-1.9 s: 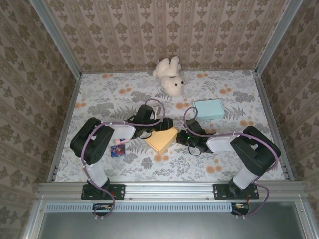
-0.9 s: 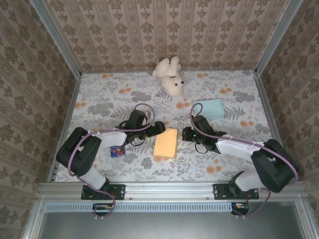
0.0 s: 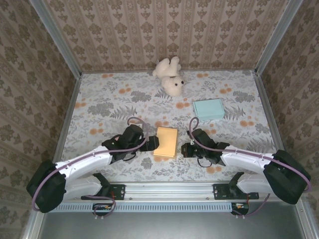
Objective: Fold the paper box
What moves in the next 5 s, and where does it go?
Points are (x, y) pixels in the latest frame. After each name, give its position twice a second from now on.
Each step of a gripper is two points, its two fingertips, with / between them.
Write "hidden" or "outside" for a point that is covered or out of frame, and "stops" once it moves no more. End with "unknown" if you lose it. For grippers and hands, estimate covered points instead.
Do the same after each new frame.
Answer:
yellow paper box: (166, 142) (166, 142) (166, 142) (166, 142) (166, 142) (165, 143) (167, 142) (168, 142) (174, 143) (176, 143) (172, 143)
robot's left gripper: (141, 142)/(156, 141) (144, 149)/(159, 148) (148, 153)/(163, 153) (149, 153)/(165, 153) (151, 153)/(167, 154) (154, 153)/(169, 154) (155, 153)/(170, 154) (157, 152)/(173, 153) (164, 152)/(179, 154) (165, 152)/(181, 154) (163, 152)/(178, 154)
robot's right gripper: (182, 149)/(182, 149) (182, 155)/(183, 155) (182, 159)/(182, 159) (179, 159)/(179, 159) (178, 159)/(178, 159) (176, 158)/(177, 158) (176, 158)/(176, 158) (176, 158)/(176, 158) (182, 159)/(183, 159) (185, 158)/(185, 158) (182, 158)/(182, 158)

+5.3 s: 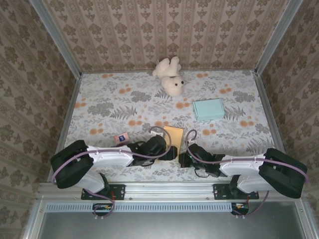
yellow paper box: (170, 143) (170, 140) (169, 140) (169, 140) (169, 140) (168, 139) (168, 135) stops
robot's left gripper: (159, 151)/(175, 152) (148, 144)/(163, 142) (135, 143)/(151, 140) (143, 137)/(158, 134) (155, 130)/(168, 127) (163, 128)/(176, 125) (168, 121)/(181, 118) (151, 120)/(165, 117) (138, 137)/(152, 132) (145, 146)/(157, 137) (152, 147)/(163, 140)
robot's right gripper: (179, 157)/(179, 157) (177, 154)/(177, 154) (183, 148)/(184, 147) (185, 139)/(185, 139) (182, 139)/(182, 139) (180, 138)/(180, 138) (180, 139)/(180, 139) (187, 134)/(188, 134) (187, 130)/(202, 130) (184, 124)/(192, 123) (178, 125)/(187, 124)

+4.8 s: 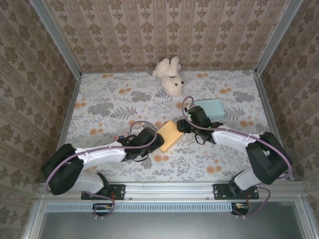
yellow paper box: (168, 136) (167, 136) (167, 133) (166, 131) (164, 123) (162, 116) (160, 111) stops
robot's left gripper: (149, 148)/(160, 140) (153, 146)/(163, 139) (153, 143)/(162, 137) (154, 135)/(164, 131) (153, 114)/(163, 110) (146, 110)/(156, 105) (146, 108)/(155, 104) (145, 109)/(155, 104) (143, 109)/(154, 103) (138, 112)/(149, 105) (124, 119)/(138, 114)
robot's right gripper: (179, 124)/(187, 123) (176, 125)/(184, 124) (172, 128)/(179, 127) (175, 127)/(181, 126) (175, 121)/(181, 121) (168, 111)/(174, 111) (167, 111)/(173, 112) (166, 111)/(173, 112) (164, 111)/(173, 111) (168, 111)/(178, 111) (182, 115)/(193, 115)

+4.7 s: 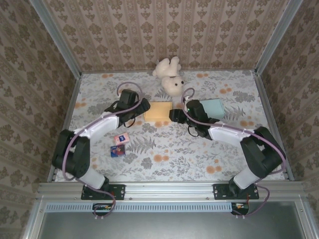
robot's left gripper: (134, 112)/(146, 105) (116, 124)/(130, 118) (98, 139)/(113, 131) (94, 144)/(110, 135) (92, 146)/(107, 137) (92, 147)/(108, 138) (93, 146)/(109, 138) (92, 139)/(108, 130) (76, 126)/(93, 116) (83, 127)/(99, 120) (99, 113)/(116, 114)
robot's right gripper: (171, 112)/(180, 112) (187, 117)/(199, 117) (195, 121)/(211, 121) (208, 119)/(228, 121) (219, 114)/(238, 117) (211, 116)/(229, 115) (209, 113)/(226, 110) (217, 110)/(234, 112) stops

